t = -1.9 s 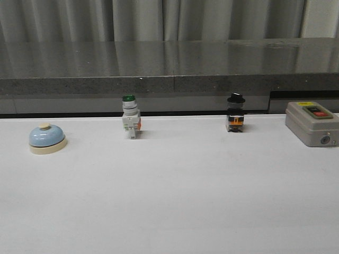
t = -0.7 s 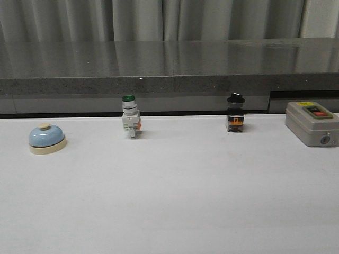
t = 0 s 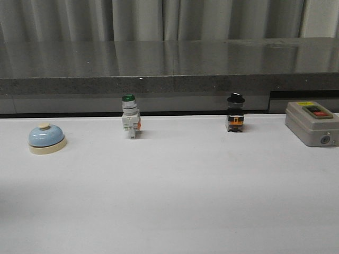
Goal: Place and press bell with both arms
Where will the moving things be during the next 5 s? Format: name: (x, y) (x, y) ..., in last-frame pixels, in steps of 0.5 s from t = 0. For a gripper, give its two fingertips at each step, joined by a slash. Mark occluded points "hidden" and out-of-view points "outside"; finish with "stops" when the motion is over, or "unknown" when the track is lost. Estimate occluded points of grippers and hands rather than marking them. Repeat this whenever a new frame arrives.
blue bell with cream base: (47, 139) (47, 139) (47, 139) (48, 132) (48, 120) (50, 108) (132, 102) (165, 161) (167, 166) stops
robot's left gripper: outside outside/(11, 75) (32, 108)/(67, 110) (33, 138)/(68, 141) (37, 147)/(64, 149) (46, 113)/(71, 115) (127, 105)/(152, 111) (158, 164)/(183, 175) (159, 168)/(187, 181) (160, 156)/(194, 170) (92, 38)/(128, 38)

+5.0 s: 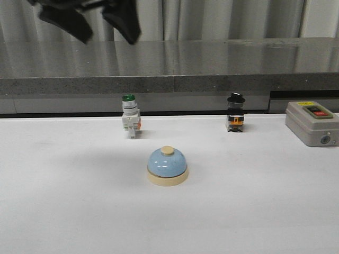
robot's left gripper: (96, 40)/(132, 40) outside outside stops

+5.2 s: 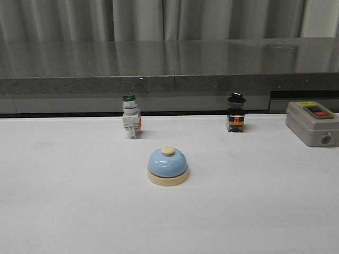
robot's right gripper: outside (248, 105)/(248, 105) (177, 134)/(177, 134) (167, 151)/(167, 151) (176, 93)/(176, 93) (324, 17)/(324, 17) outside stops

